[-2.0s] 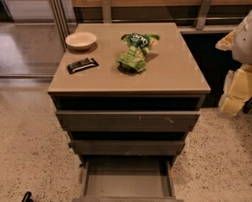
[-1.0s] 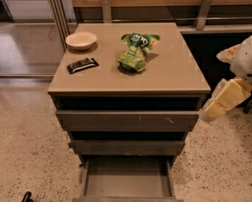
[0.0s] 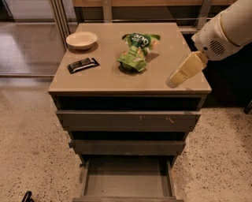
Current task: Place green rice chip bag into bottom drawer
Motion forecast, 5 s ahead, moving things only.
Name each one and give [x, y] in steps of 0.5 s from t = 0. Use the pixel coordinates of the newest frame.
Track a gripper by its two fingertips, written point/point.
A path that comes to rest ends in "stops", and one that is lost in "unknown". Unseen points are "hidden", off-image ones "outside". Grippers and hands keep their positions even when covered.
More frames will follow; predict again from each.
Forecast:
robot gripper: [170, 84]/[193, 38] [164, 83]/[188, 38] [152, 81]/[179, 41] [145, 77]/[169, 39] [138, 72]/[160, 38] [130, 66]/[150, 36] [123, 60]/[143, 32] [120, 63]/[139, 35] [120, 68]/[138, 39] [123, 66]/[136, 43] [125, 64]/[134, 48]

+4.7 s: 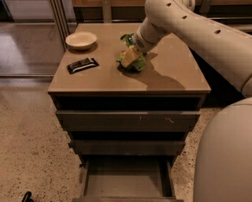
green rice chip bag: [137, 51] [137, 50] [137, 50] [135, 48] [138, 45] [148, 47] [164, 59] [164, 63] [161, 76] [161, 88] [158, 97]
robot gripper: [123, 65]/[135, 45] [125, 63]/[133, 49] [126, 62]/[132, 51] [126, 60]/[132, 49] [131, 59]/[138, 47] [141, 63]/[149, 50] [156, 77]/[165, 63] [155, 82]/[165, 67] [149, 95]/[163, 80] [149, 108]/[164, 93] [147, 118]/[161, 103]

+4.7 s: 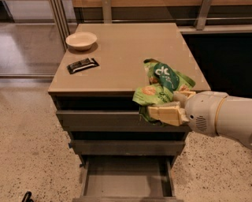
green rice chip bag: [161, 92] [156, 100] [156, 116] [159, 135] [160, 141] [154, 151] [148, 162] [142, 173] [140, 178] [140, 184] [143, 192]
robot gripper: [149, 112]/[164, 97] [145, 121]/[159, 105] [146, 138]/[159, 123] [151, 156]/[162, 142] [152, 161]/[163, 147] [146, 170]/[157, 157] [140, 179]/[151, 167] [135, 188]/[145, 177] [133, 193]/[143, 183] [133, 197]/[142, 188] [134, 200]/[143, 196]

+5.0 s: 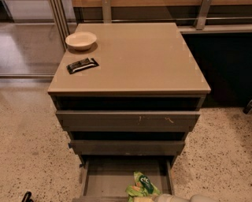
green rice chip bag: [143, 192] [143, 188] [144, 184] [144, 182] [144, 182] [143, 183] [144, 182] [143, 181] [143, 178] stops
robot gripper: [134, 200]/[143, 196] [136, 196]/[144, 189] [137, 189]/[144, 182] [138, 185]/[144, 178] [137, 185]/[144, 178] [137, 185]/[143, 179] [137, 185]/[143, 179] [136, 183]/[143, 177] [136, 180]/[142, 174] [135, 178]/[142, 172] [136, 178]/[143, 170]

